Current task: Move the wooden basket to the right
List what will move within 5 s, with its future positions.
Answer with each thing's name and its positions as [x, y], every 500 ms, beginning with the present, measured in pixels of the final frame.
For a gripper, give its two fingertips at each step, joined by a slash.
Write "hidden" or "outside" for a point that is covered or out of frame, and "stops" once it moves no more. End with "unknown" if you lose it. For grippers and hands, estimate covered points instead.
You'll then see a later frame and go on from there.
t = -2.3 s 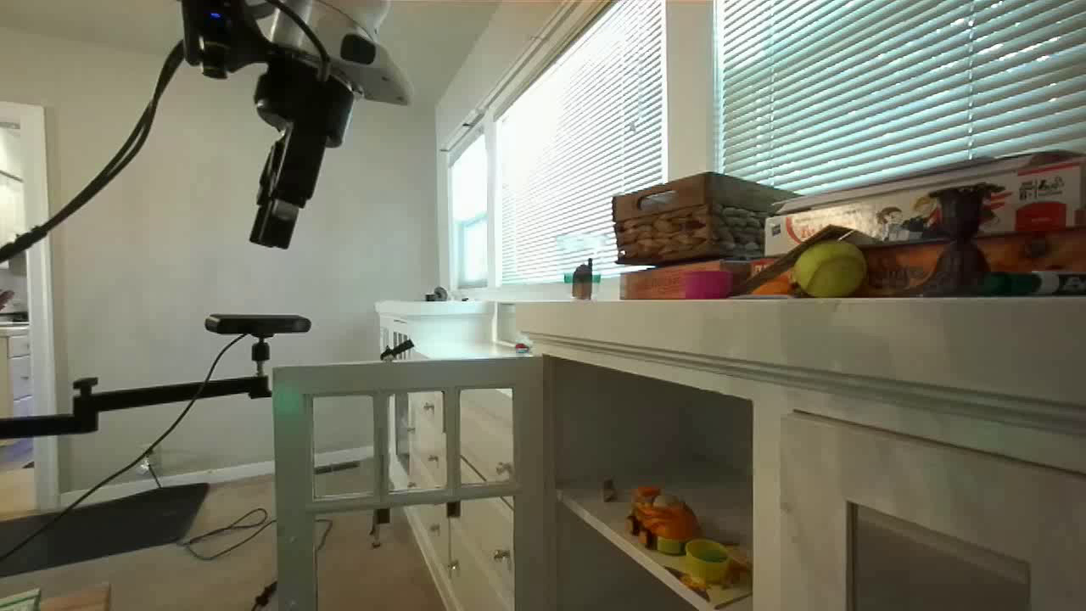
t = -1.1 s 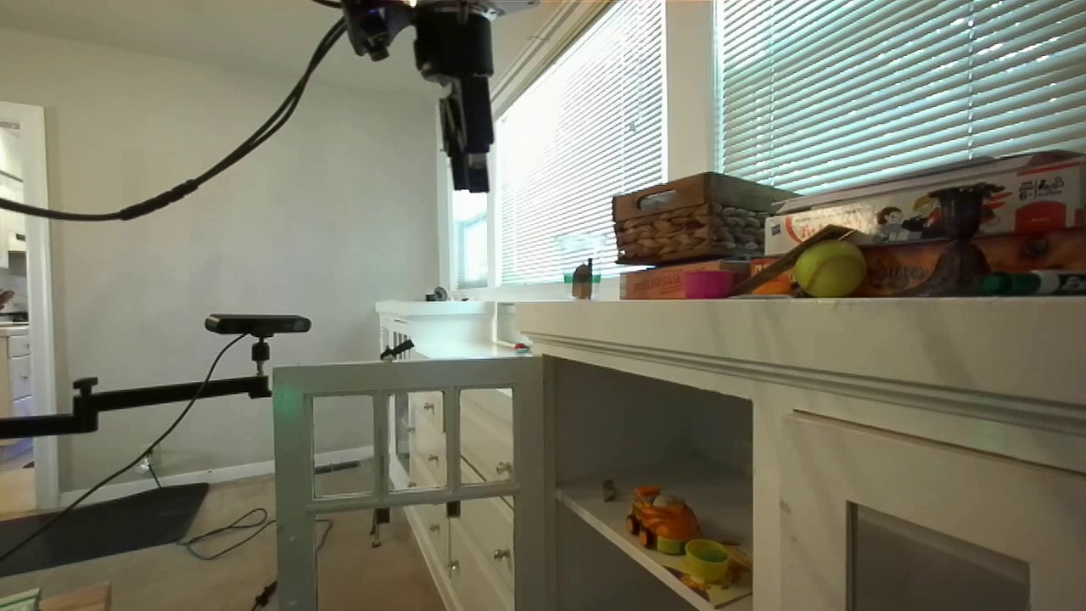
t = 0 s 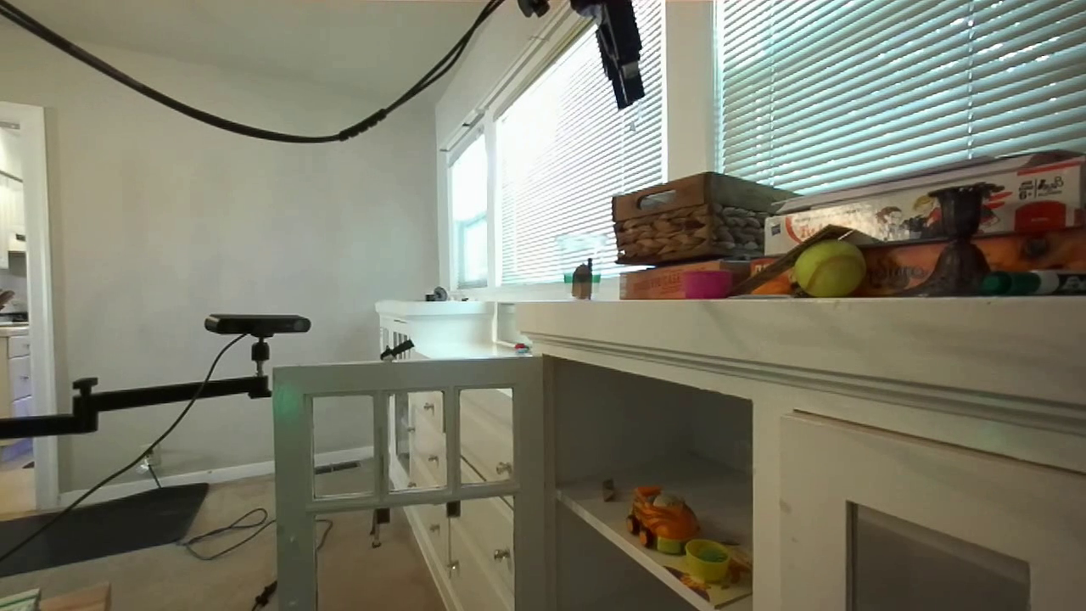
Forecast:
gripper: [638, 100]/[629, 107] [651, 90]/[648, 103] [659, 91]/[652, 105] [712, 130]/[682, 138] [735, 152]/[693, 154] [721, 161]/[677, 162] [728, 161]/[681, 163] [741, 177]/[686, 180] [749, 172]/[693, 176] [741, 172]/[693, 173] [726, 177]/[681, 179]

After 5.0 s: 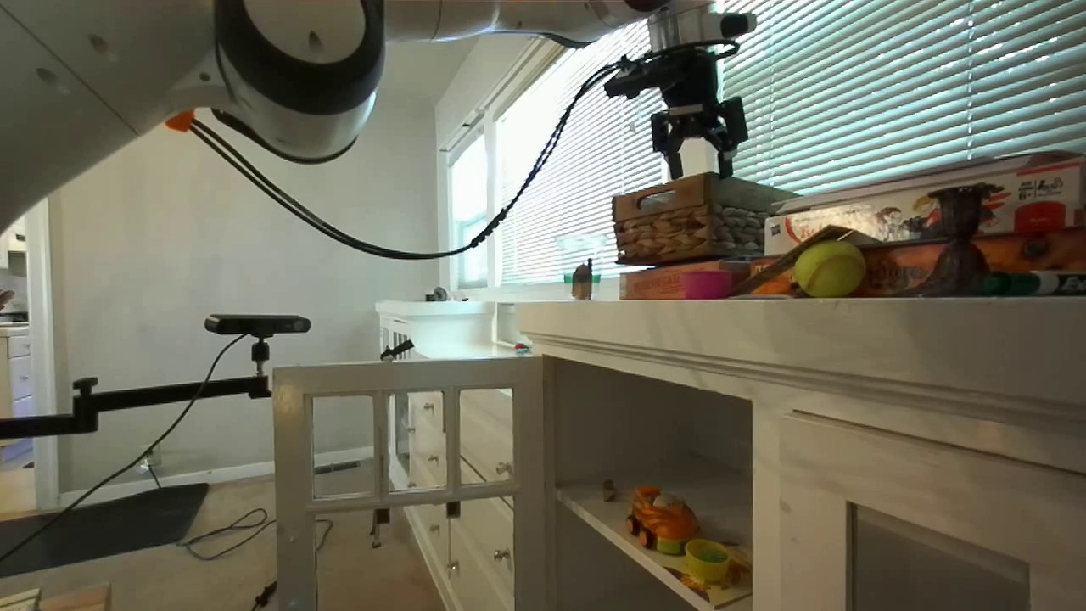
woven wooden basket: [699, 219] [699, 219] [699, 219] [699, 219] [699, 219] [699, 219] [696, 219] [686, 220] [679, 220] [693, 202] [712, 160]
gripper: [726, 177]/[681, 179] [698, 158]/[666, 158] [683, 149]/[654, 150] [701, 165]/[685, 163] [673, 185]/[675, 181] [672, 211]/[678, 206] [678, 216]/[681, 214] [688, 210]/[690, 208] [690, 209]/[692, 207] [706, 191]/[708, 190] [718, 140]/[720, 138]

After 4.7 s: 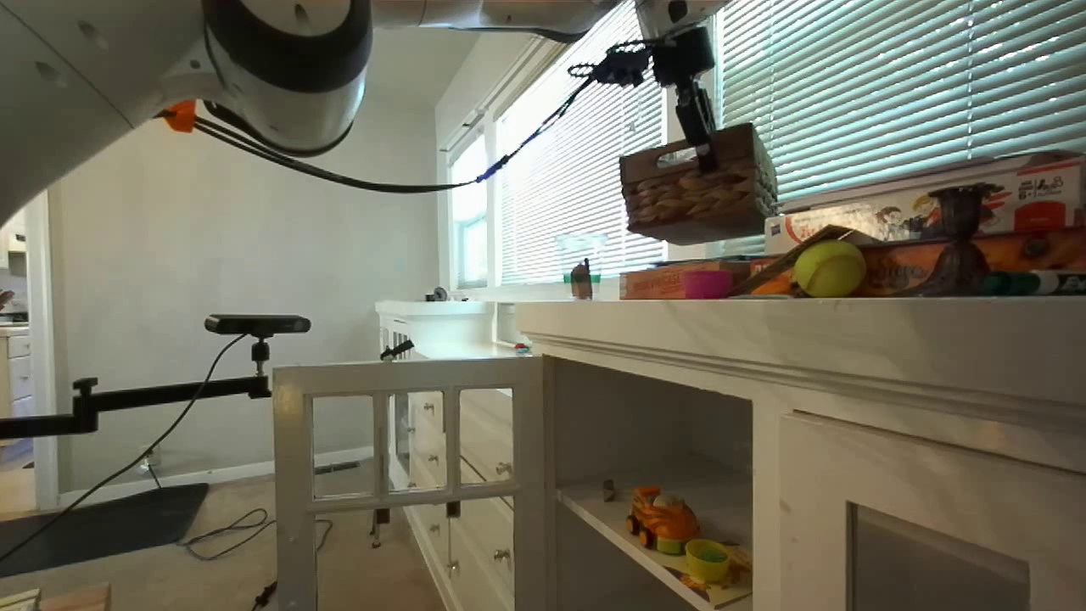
woven wooden basket: [699, 187] [723, 137] [769, 112] [843, 85] [887, 88] [927, 94] [932, 96] stops
gripper: [711, 170]/[713, 169] [730, 116]/[732, 115] [775, 87]/[778, 85] [842, 52]/[847, 50] [897, 33]/[904, 31] [908, 77]/[915, 74] [911, 87]/[918, 84] [923, 82]/[930, 79] [933, 57]/[954, 45] [918, 11]/outside outside

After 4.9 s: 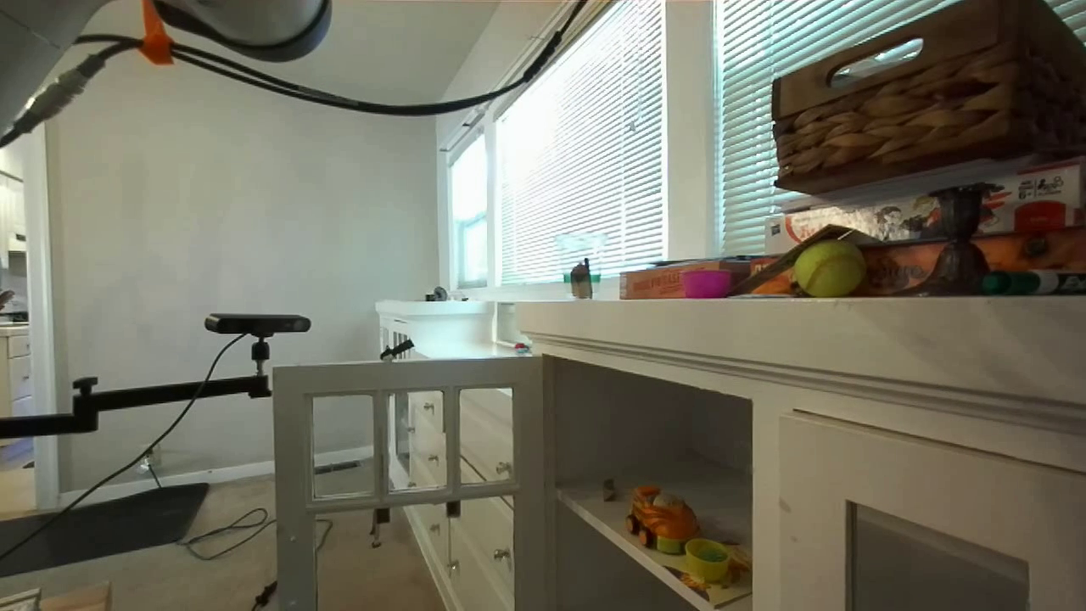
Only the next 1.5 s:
gripper: outside outside outside/[616, 10] [615, 50]/[581, 74]

